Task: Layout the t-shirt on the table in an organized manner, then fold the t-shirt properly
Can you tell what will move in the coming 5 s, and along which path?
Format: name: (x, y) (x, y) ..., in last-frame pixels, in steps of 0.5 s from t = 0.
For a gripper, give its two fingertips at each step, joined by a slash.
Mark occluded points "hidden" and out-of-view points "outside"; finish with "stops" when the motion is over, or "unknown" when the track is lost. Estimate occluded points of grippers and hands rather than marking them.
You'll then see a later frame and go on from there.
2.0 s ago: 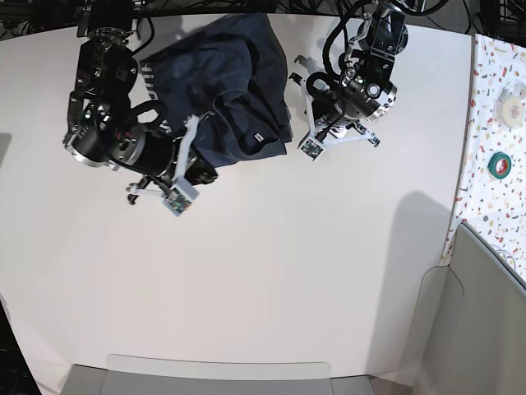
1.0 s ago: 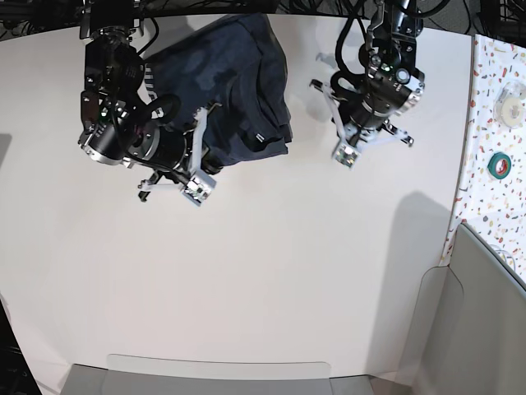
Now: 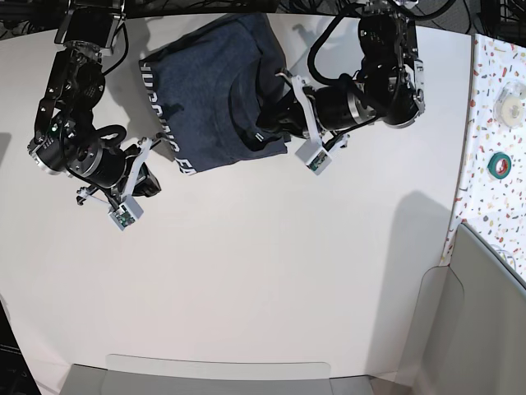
navy t-shirt: (220, 95) (220, 95) (219, 95) (220, 97) (220, 98) (220, 98) (231, 98) (251, 102) (255, 116) (257, 121) (258, 121)
robot's left gripper: (257, 119)/(257, 118) (272, 106)/(270, 103) (273, 109)/(273, 109) (268, 121)/(268, 121) (280, 105)/(280, 105) (246, 73)/(246, 72) (265, 67)/(264, 67) (309, 124)/(309, 124) (276, 180)/(276, 180) (263, 216)/(258, 214) (360, 202)/(357, 201)
robot's right gripper: (156, 181)/(156, 181) (188, 141)/(188, 141) (201, 79)/(201, 79) (199, 85)/(199, 85) (211, 180)/(211, 180) (229, 192)/(229, 193) (228, 173)/(227, 173) (182, 146)/(182, 146) (191, 118)/(191, 118) (116, 157)/(116, 157) (258, 147)/(258, 147)

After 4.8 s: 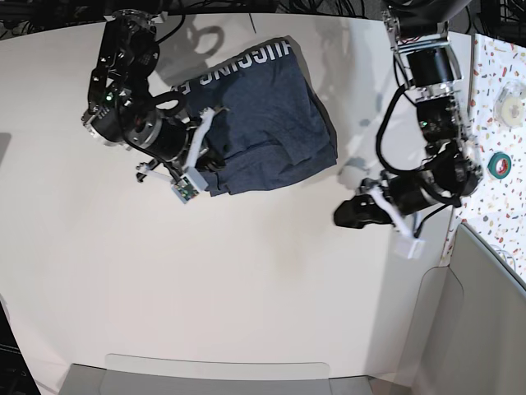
navy t-shirt: (258, 121) (258, 121) (228, 128) (108, 142) (12, 135) stops
robot's left gripper: (331, 224)/(324, 222) (383, 178)/(381, 177) (382, 174)/(379, 173) (381, 168)/(379, 168) (375, 167)/(373, 167) (374, 167)/(371, 166) (371, 183)/(368, 182) (447, 200)/(444, 200) (468, 128)/(465, 129) (452, 67)/(449, 68) outside
robot's right gripper: (216, 158)/(216, 158) (248, 126)/(248, 126) (211, 131)/(211, 131) (93, 138)/(93, 138) (12, 124)/(12, 124) (9, 140)/(9, 141) (39, 228)/(39, 228) (103, 203)/(103, 203) (73, 114)/(73, 114) (157, 18)/(157, 18) outside

